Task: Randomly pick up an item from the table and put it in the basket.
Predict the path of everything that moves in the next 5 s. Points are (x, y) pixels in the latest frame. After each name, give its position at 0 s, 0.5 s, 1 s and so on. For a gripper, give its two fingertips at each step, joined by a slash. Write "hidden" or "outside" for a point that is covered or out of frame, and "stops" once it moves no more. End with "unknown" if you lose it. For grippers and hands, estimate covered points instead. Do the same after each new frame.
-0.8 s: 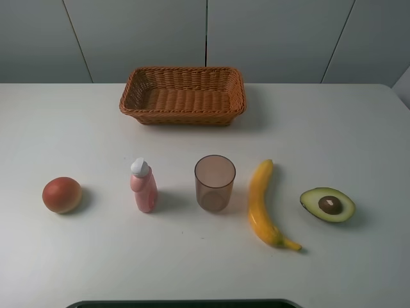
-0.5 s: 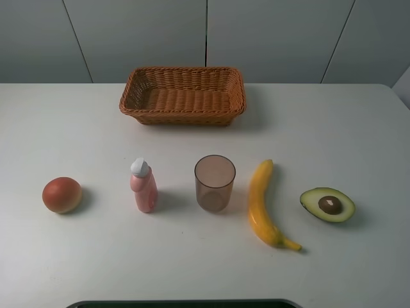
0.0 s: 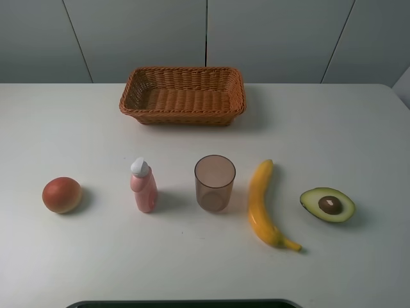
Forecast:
halved avocado: (327, 205) (327, 205) (327, 205) (327, 205) (327, 205) (327, 205) (327, 205) (327, 205) (327, 205) (327, 195) (322, 119)
black robot gripper: outside outside outside outside outside (344, 195)/(341, 185) (329, 217)/(341, 197) (316, 227)/(334, 200) (316, 225)/(332, 198) (317, 212)/(330, 189) (307, 135)/(318, 113)

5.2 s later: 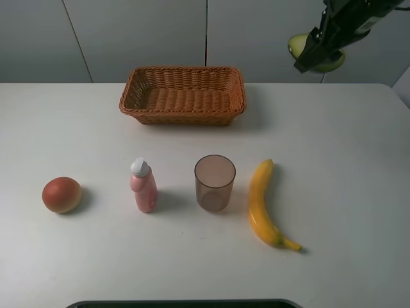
halved avocado: (316, 53) (245, 49) (207, 61) (195, 86) (189, 98) stops
black robot gripper: (299, 69)/(309, 46) (230, 61)/(239, 42) (195, 65)/(207, 52) (189, 78)/(202, 72) outside outside outside outside outside outside outside

